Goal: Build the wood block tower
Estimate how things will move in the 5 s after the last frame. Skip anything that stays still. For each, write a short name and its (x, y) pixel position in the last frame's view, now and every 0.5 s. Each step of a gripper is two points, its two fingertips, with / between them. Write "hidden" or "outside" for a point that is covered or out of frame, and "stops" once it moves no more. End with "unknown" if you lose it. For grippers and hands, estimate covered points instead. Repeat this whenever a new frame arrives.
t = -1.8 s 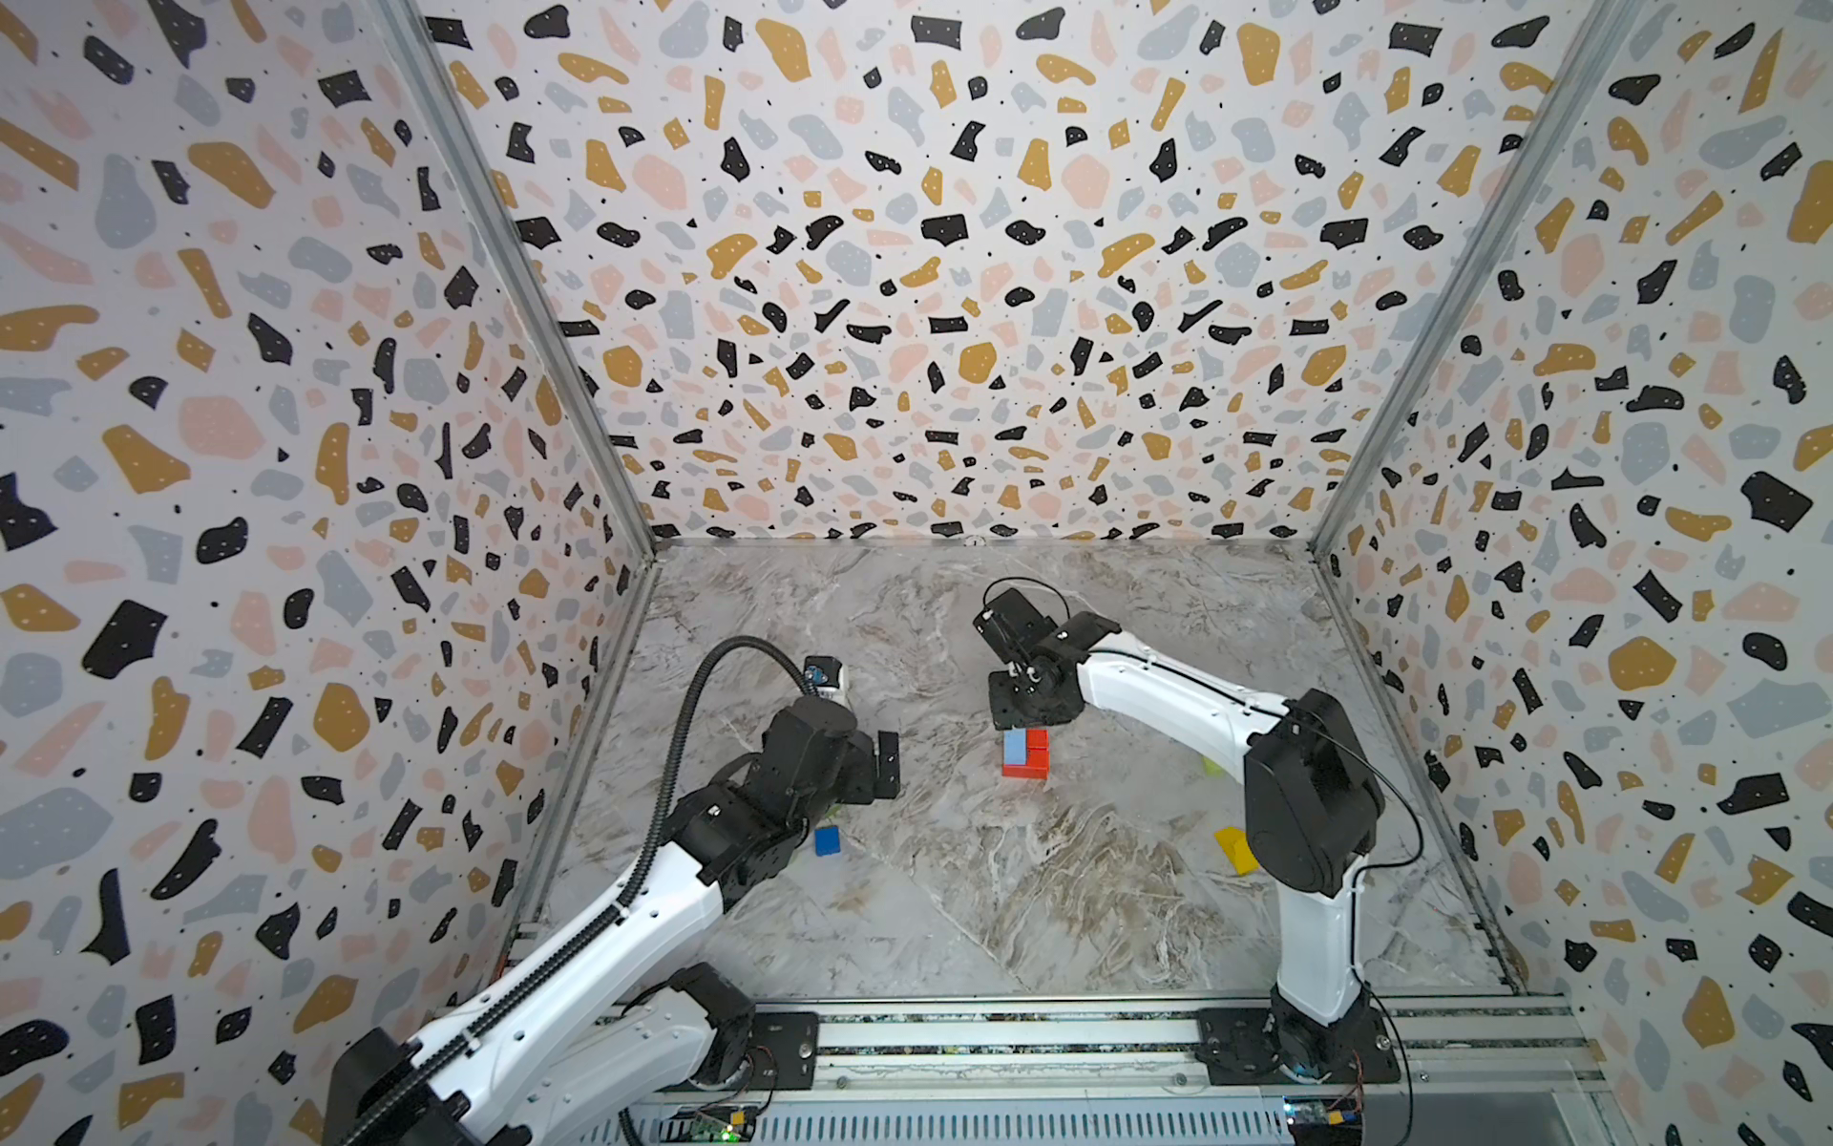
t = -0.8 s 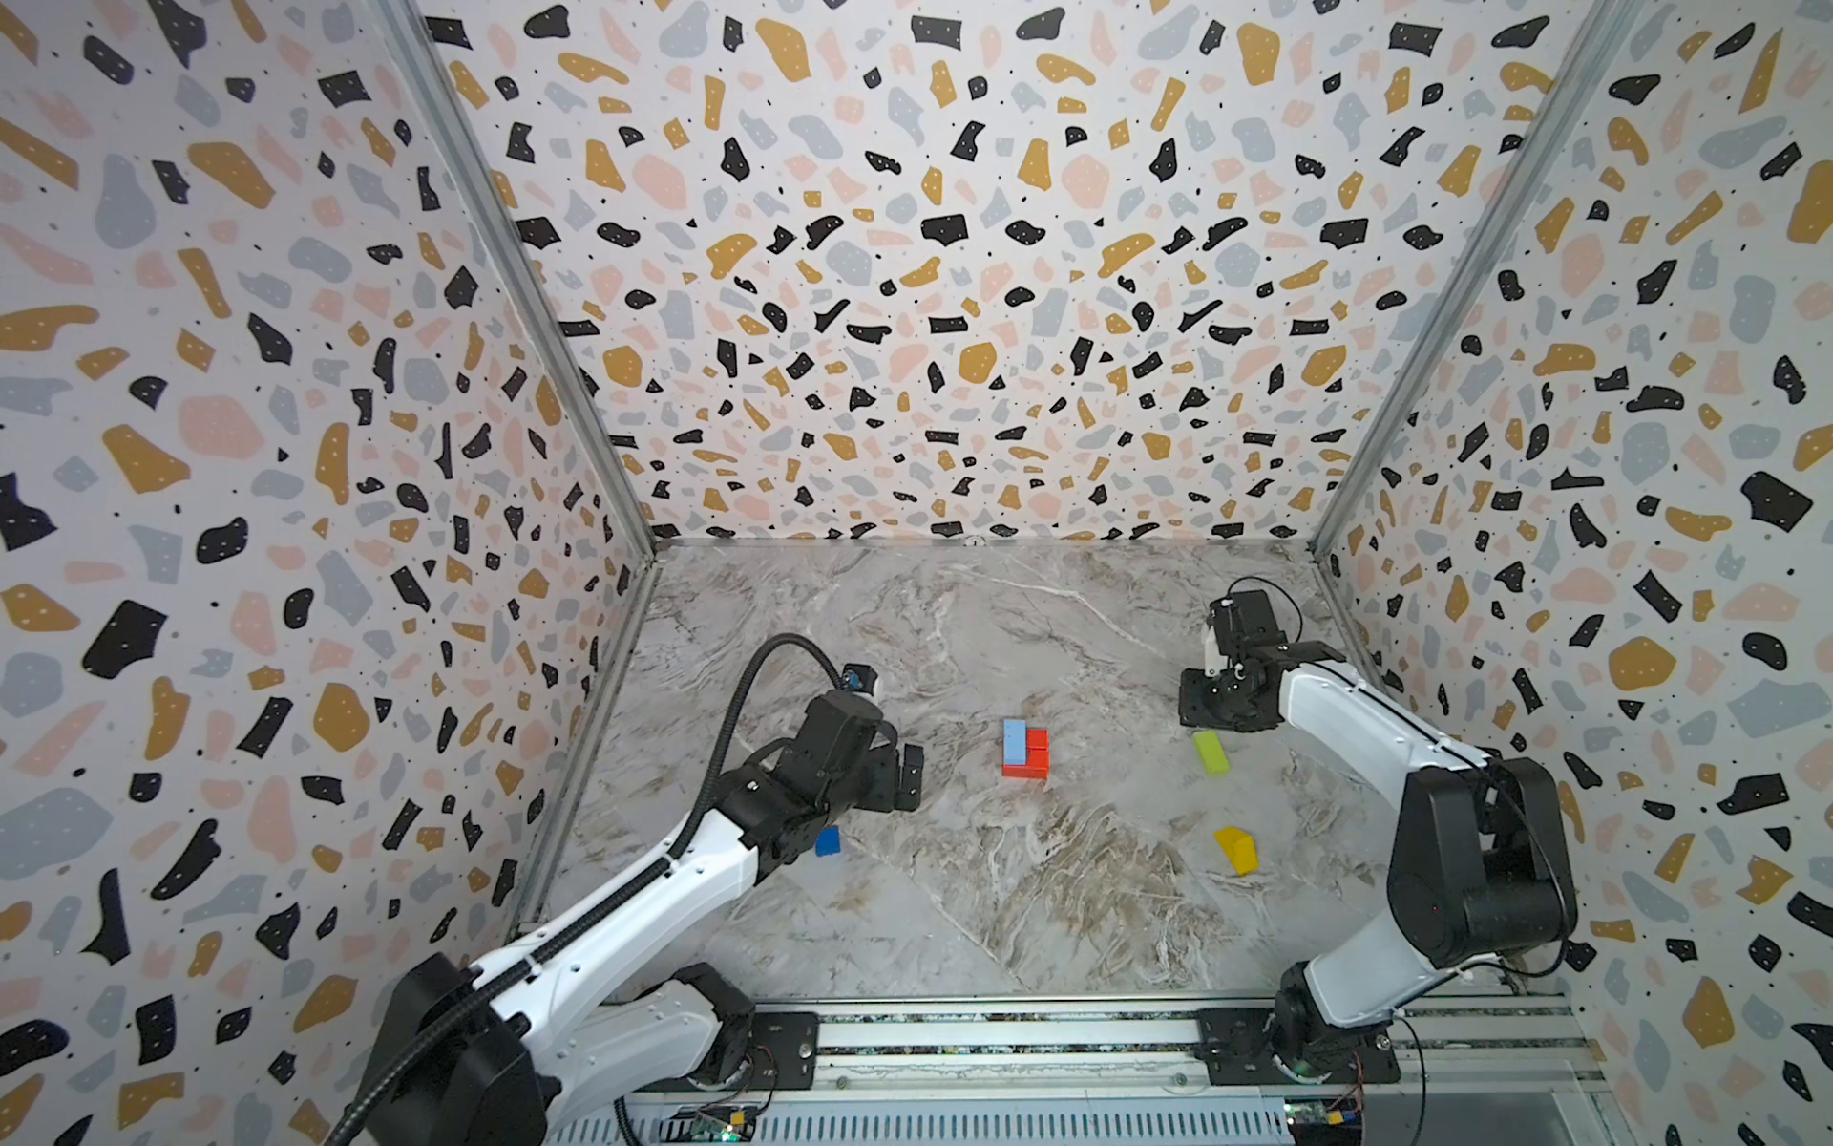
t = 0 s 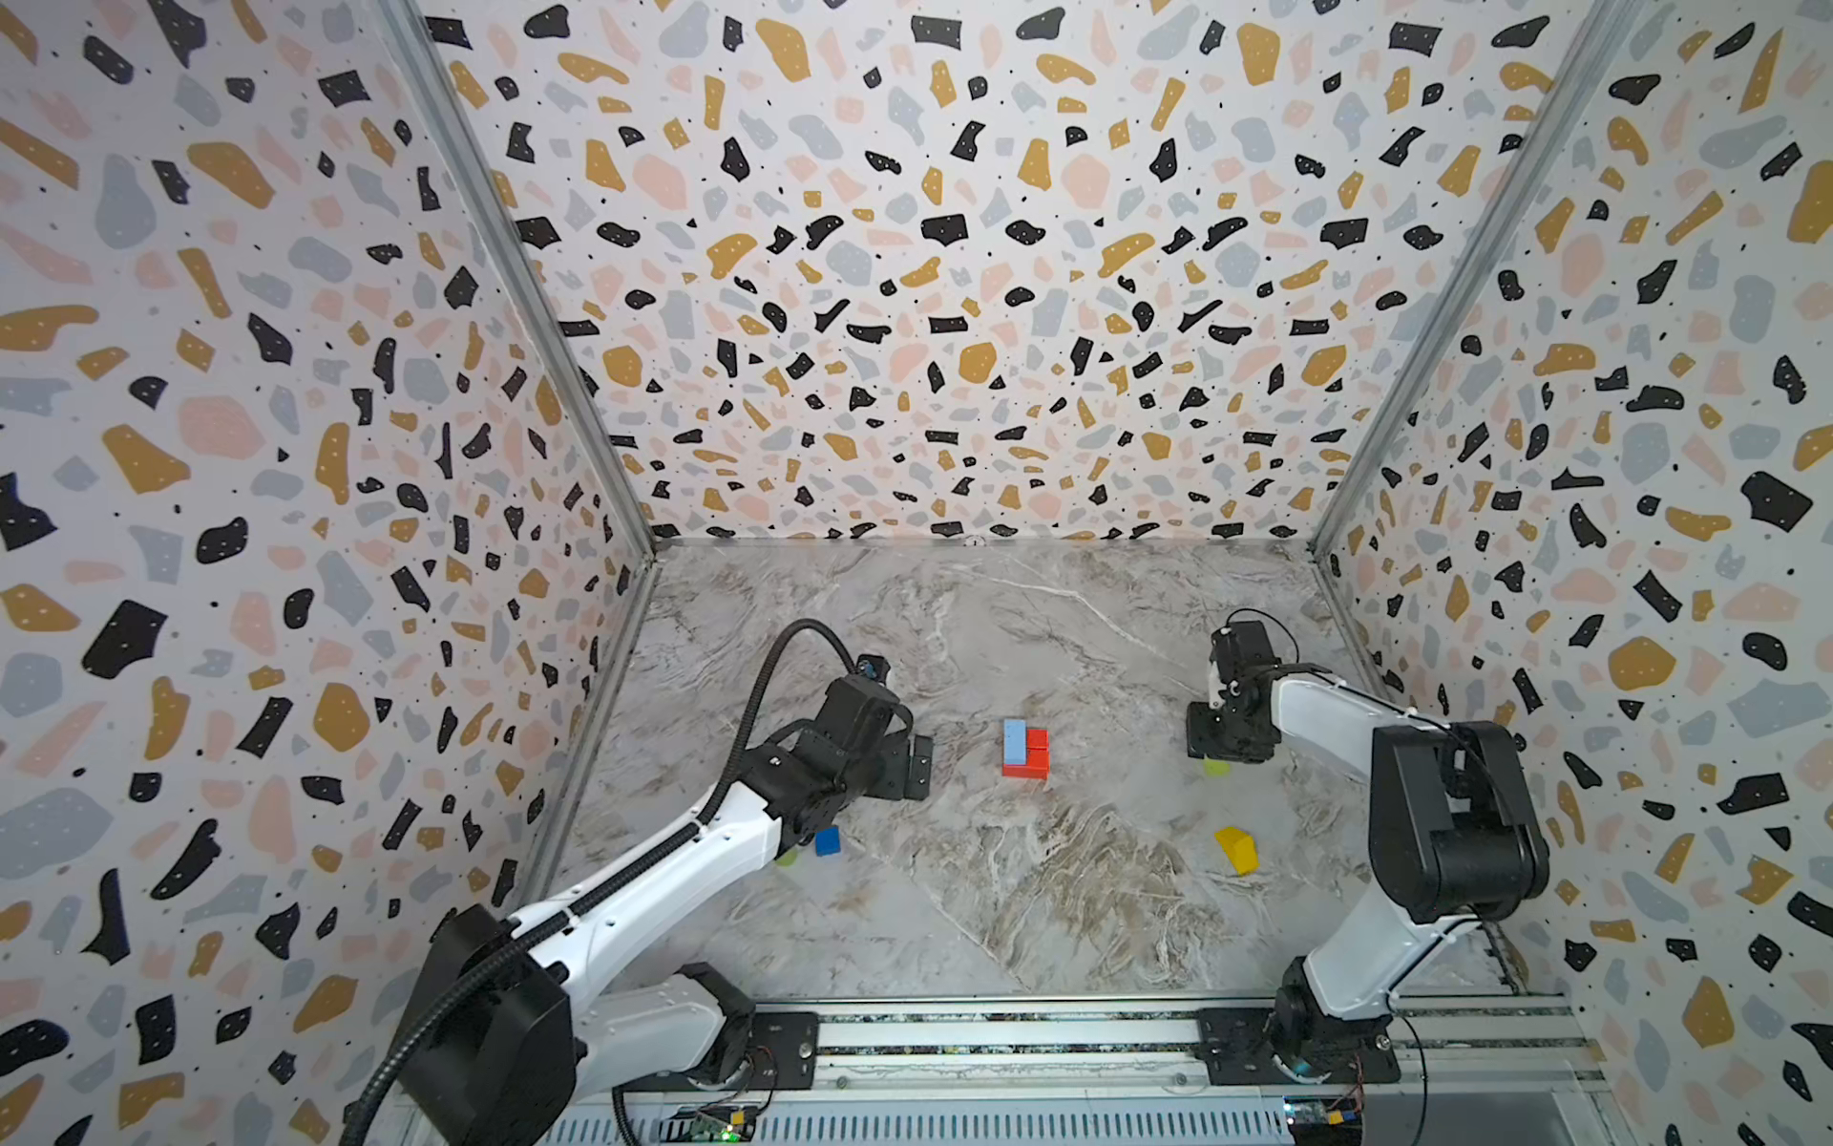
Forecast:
lime green rectangular block: (1211, 751) (1211, 751) (1194, 751) (1123, 733) (1074, 732) (1049, 738) stops
robot's right gripper: (1193, 740)/(1226, 744) (1203, 741)/(1223, 744) (1182, 738)/(1202, 742) (1104, 719)/(1124, 723) (1051, 722)/(1070, 726) (1030, 728)/(1049, 732) stops

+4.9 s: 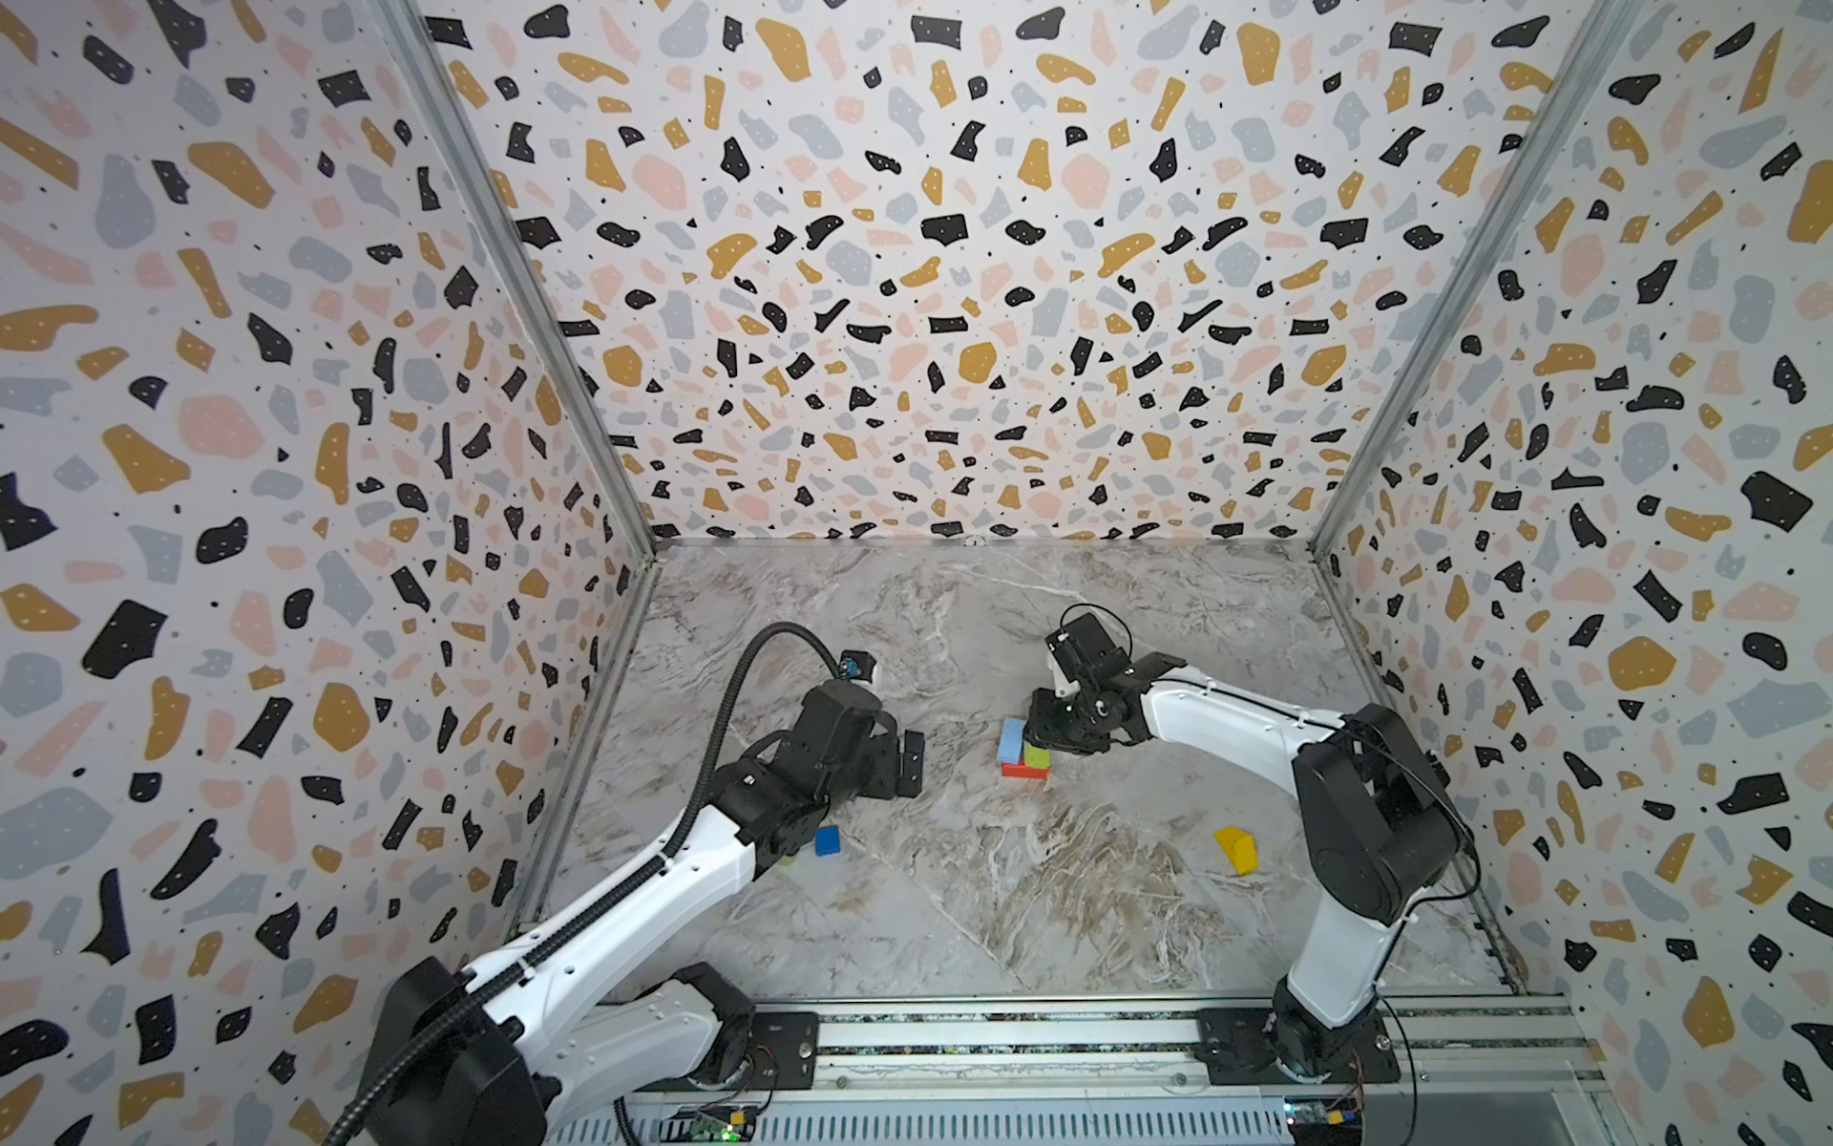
robot's left gripper: (848, 735)/(921, 742) (848, 735)/(921, 742) (848, 735)/(921, 742) (848, 735)/(921, 742) (848, 735)/(921, 742) (874, 747)/(928, 752) (927, 739)/(968, 744) (945, 749)/(982, 753) (955, 742)/(992, 745) stops
robot's right gripper: (1022, 733)/(1043, 738) (1026, 732)/(1045, 736) (1028, 732)/(1047, 735) (1026, 731)/(1048, 736) (1028, 729)/(1049, 734) (1063, 697)/(1079, 700) (1076, 722)/(1087, 724) (1068, 738)/(1079, 739) (1058, 756)/(1069, 757) stops

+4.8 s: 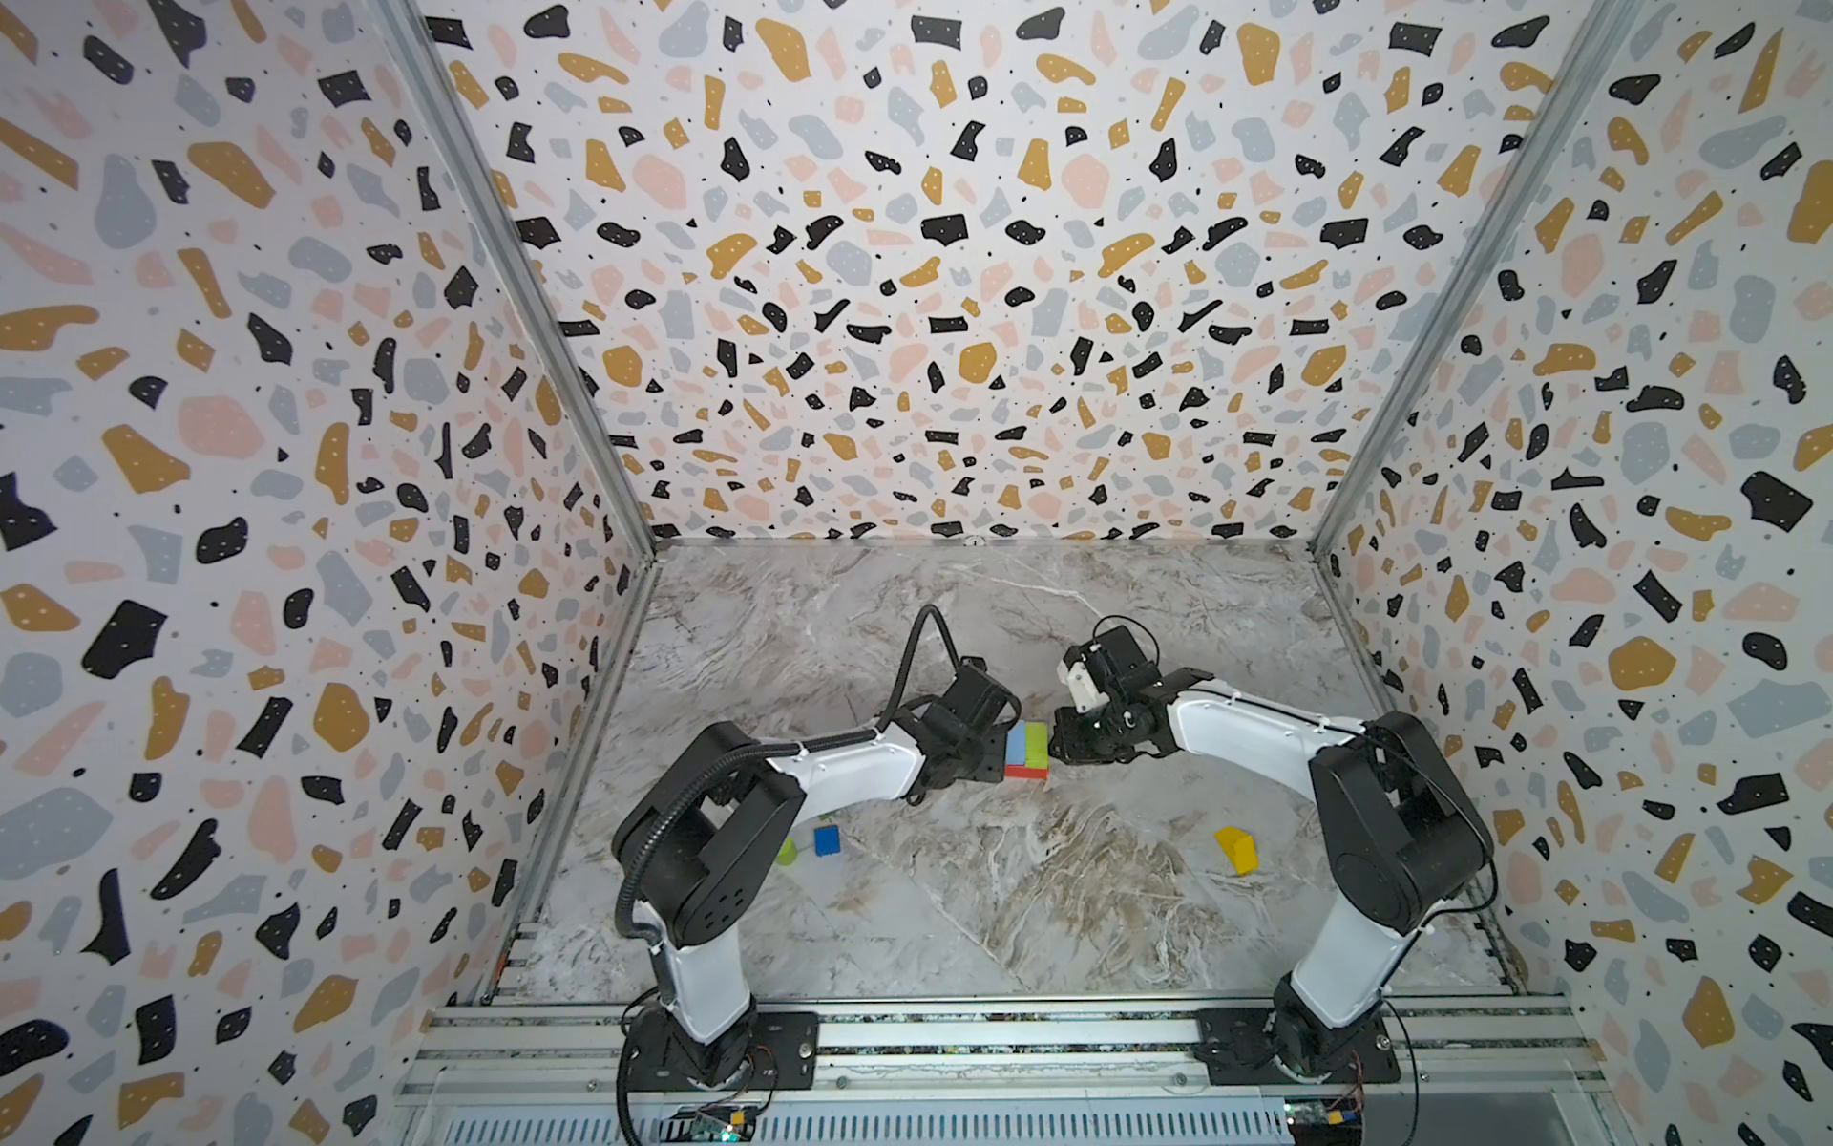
robot's left gripper: (964, 746)/(999, 750) (963, 747)/(1000, 751) (956, 749)/(998, 753) (955, 746)/(997, 751) (924, 715)/(989, 720) (857, 702)/(931, 703) (812, 726)/(880, 727) (795, 731)/(848, 735) (835, 749)/(866, 754) (834, 766)/(862, 770) (829, 774)/(862, 780)
robot's right gripper: (1047, 748)/(1058, 749) (1048, 748)/(1059, 748) (1047, 749)/(1058, 749) (1047, 750)/(1058, 750) (1072, 721)/(1090, 722) (1080, 708)/(1108, 706) (1075, 721)/(1118, 713) (1128, 721)/(1175, 720) stops

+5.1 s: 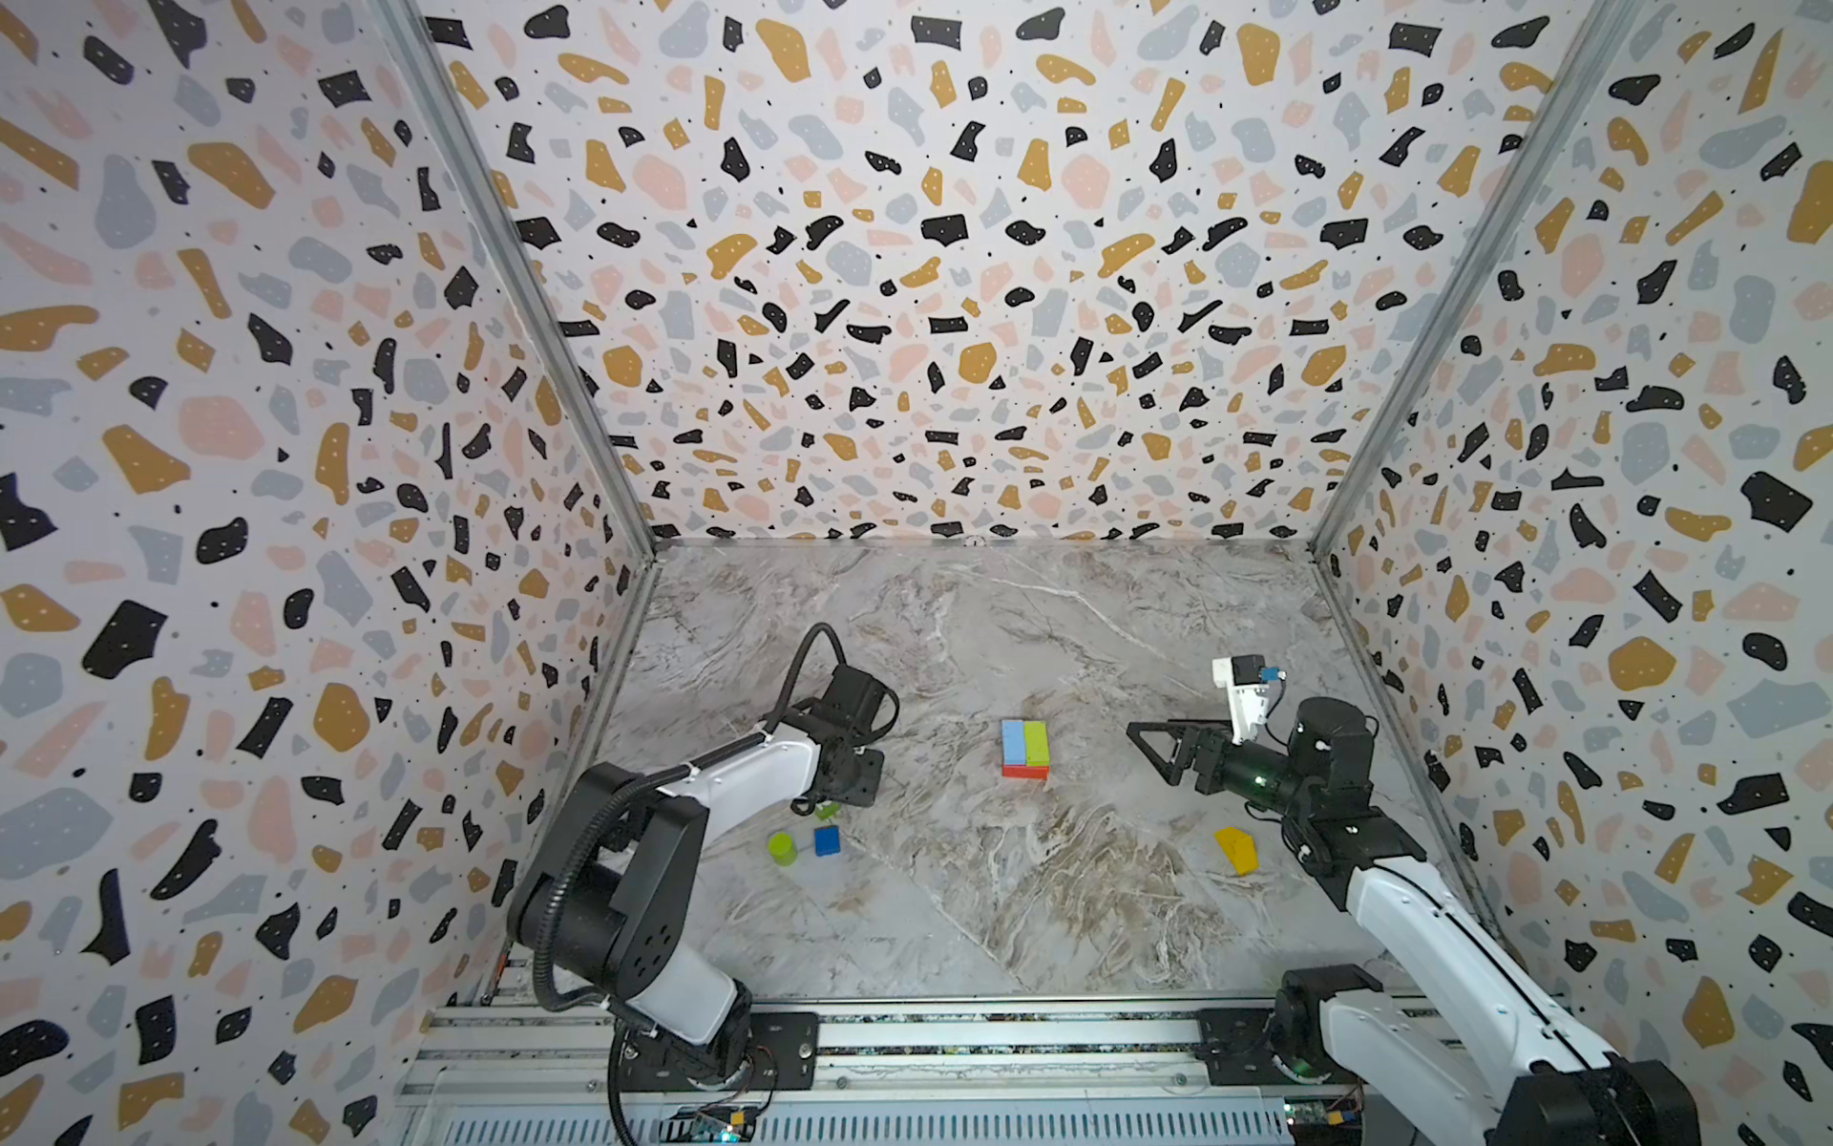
robot's left gripper: (830, 774)/(861, 780) (833, 780)/(857, 784) (834, 780)/(855, 784) (844, 752)/(865, 755) (881, 703)/(902, 705) (936, 709)/(957, 711) (999, 711)/(1018, 712) (1019, 728)/(1038, 729) stops
robot's right gripper: (1130, 730)/(1165, 726) (1130, 730)/(1165, 726) (1130, 729)/(1165, 727) (1139, 727)/(1177, 731) (1163, 721)/(1204, 735) (1176, 720)/(1218, 742) stops

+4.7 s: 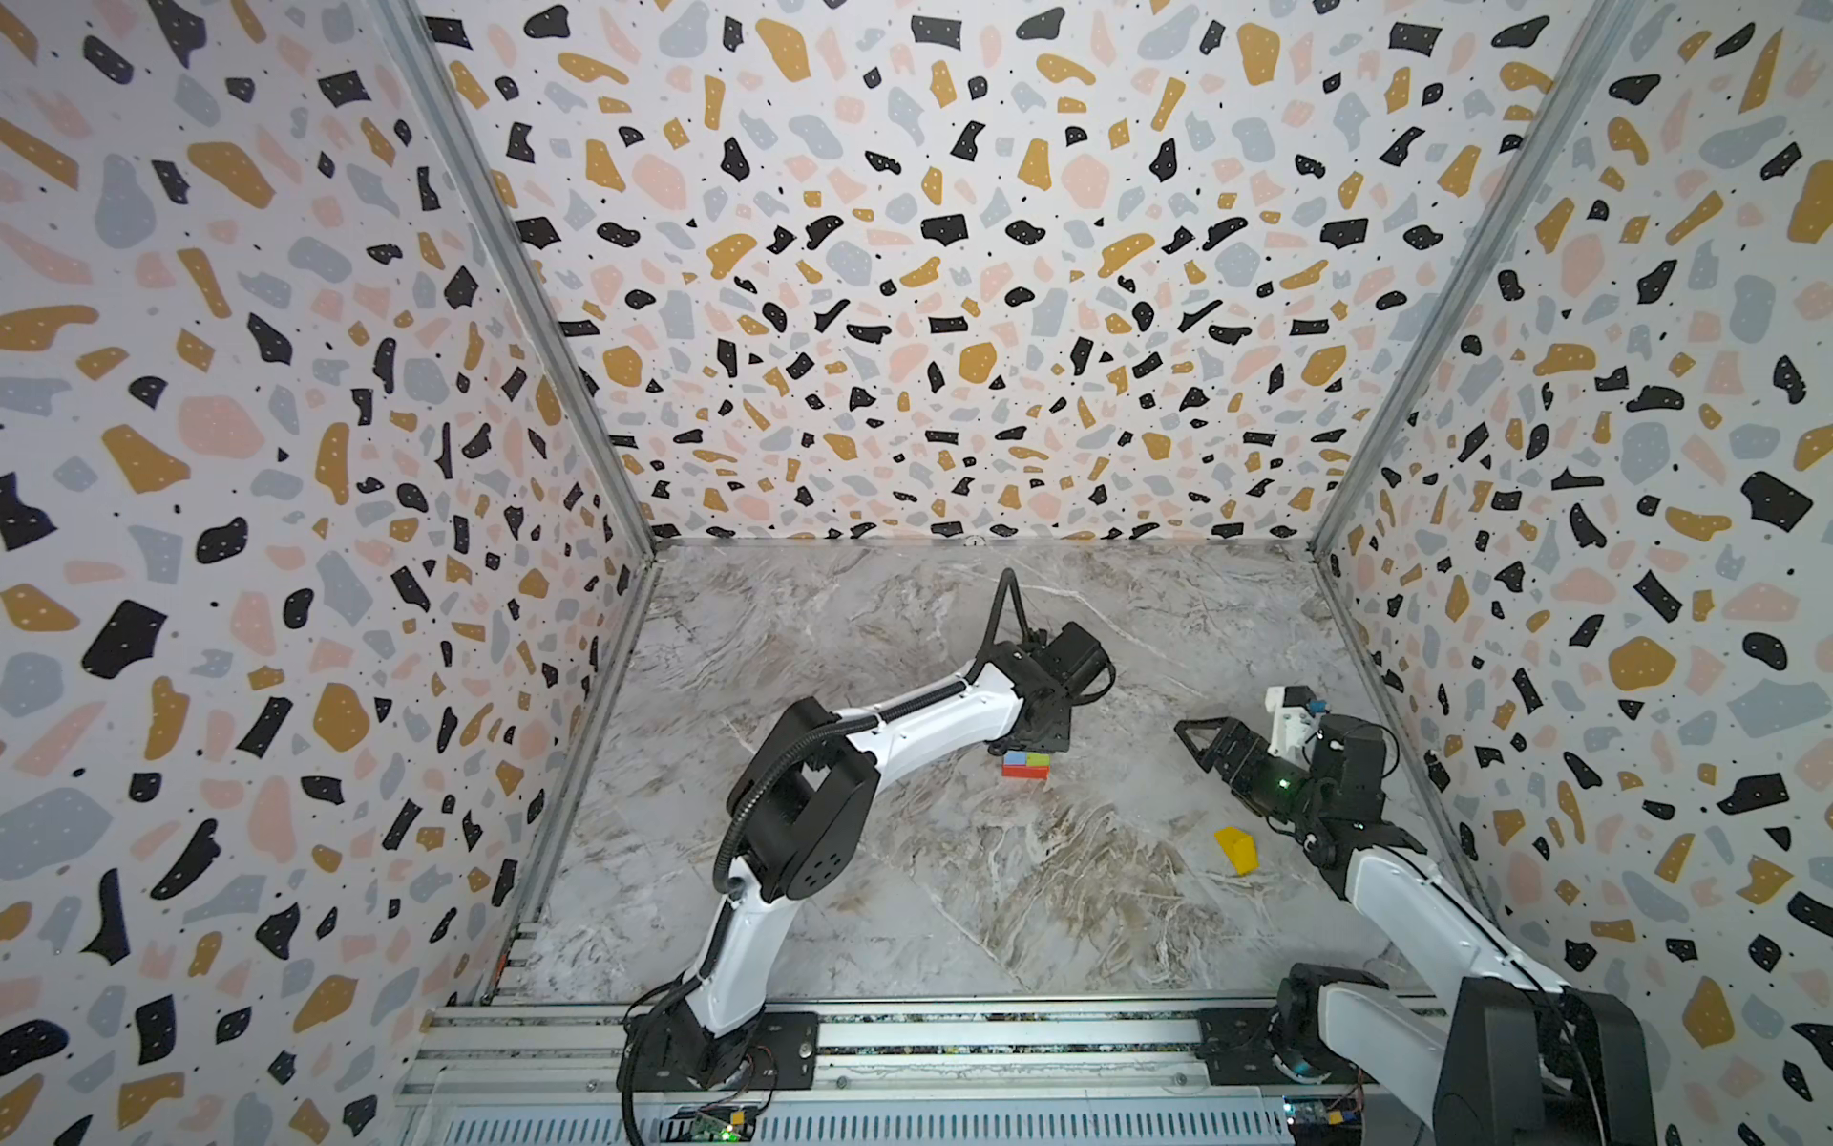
robot's left gripper: (1018, 732)/(1038, 733) (1012, 737)/(1039, 739) (999, 732)/(1037, 736) (936, 729)/(980, 732) (827, 762)/(885, 752) (794, 794)/(844, 777) (804, 798)/(844, 784) (804, 803)/(841, 789) (809, 802)/(835, 793) (813, 798)/(831, 792) (824, 753)/(843, 749)

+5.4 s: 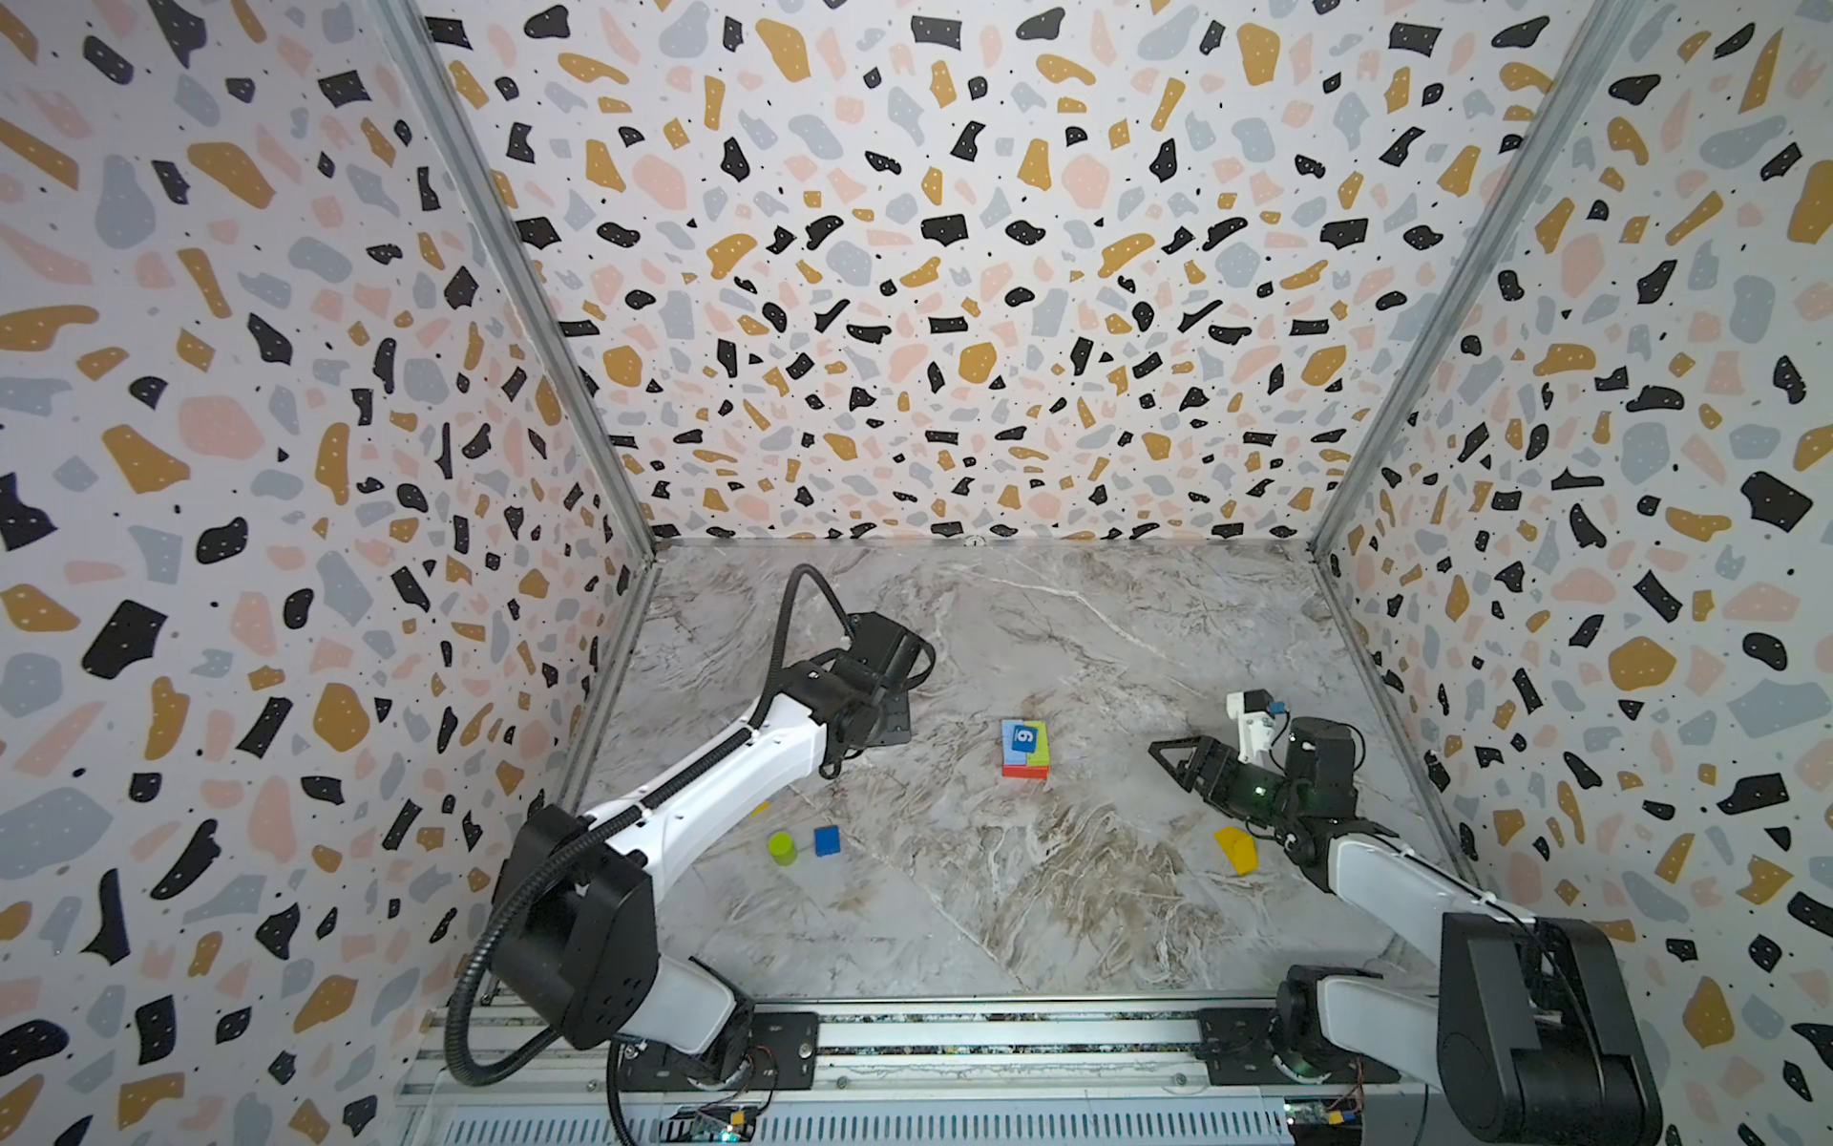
robot's left gripper: (863, 717)/(882, 715) (933, 691)/(952, 692) (981, 692)/(1000, 693) (1011, 715)/(1029, 718) stops

